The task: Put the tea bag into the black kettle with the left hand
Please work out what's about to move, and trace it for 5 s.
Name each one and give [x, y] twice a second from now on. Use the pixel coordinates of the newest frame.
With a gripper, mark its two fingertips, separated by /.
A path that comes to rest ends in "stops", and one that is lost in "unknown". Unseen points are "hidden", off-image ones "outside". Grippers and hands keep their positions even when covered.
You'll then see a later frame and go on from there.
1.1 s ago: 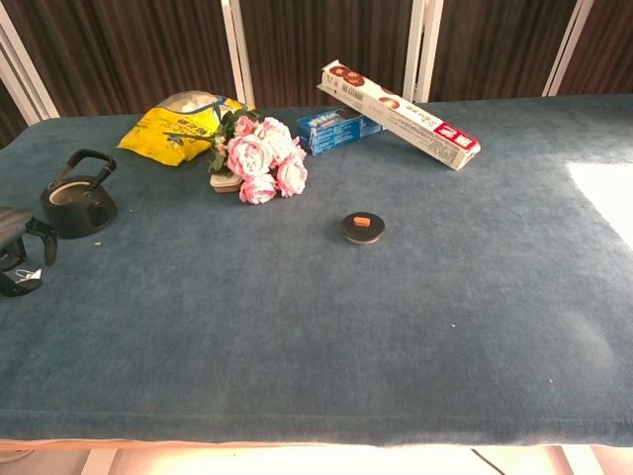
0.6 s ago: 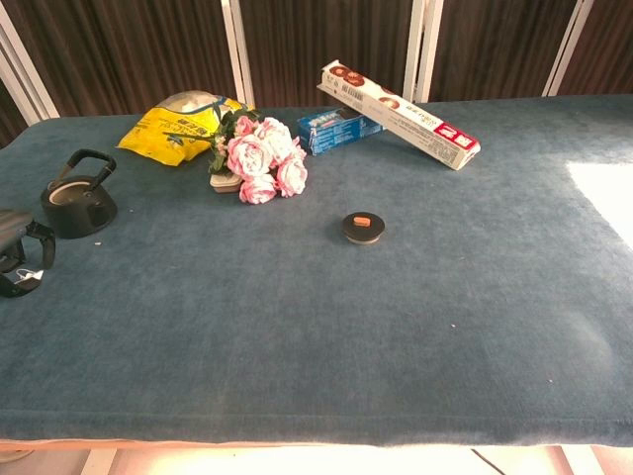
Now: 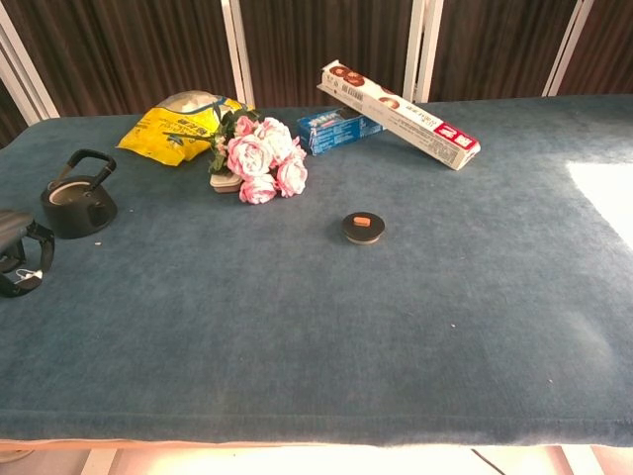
white tea bag with string and tag: [29, 275] [22, 274] [15, 276] [8, 257] [46, 204] [61, 174] [48, 180] [68, 191] stops
left gripper: [44, 272]/[41, 278] [38, 271]/[36, 276] [34, 264]/[32, 268] [36, 232]/[33, 236] [29, 149]/[26, 153] [13, 71]/[10, 77] [22, 75]/[19, 81] [36, 115]/[33, 121] [63, 160]/[46, 192] [86, 187]/[54, 249] [70, 186]/[50, 233]

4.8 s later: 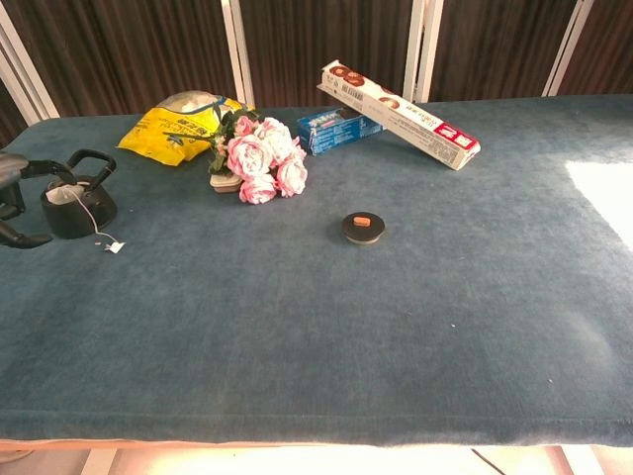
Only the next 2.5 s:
left gripper: [76, 184]/[52, 237] [61, 189]/[47, 227] [61, 196]/[49, 230] [64, 196]/[53, 229] [39, 117]/[26, 200] outside

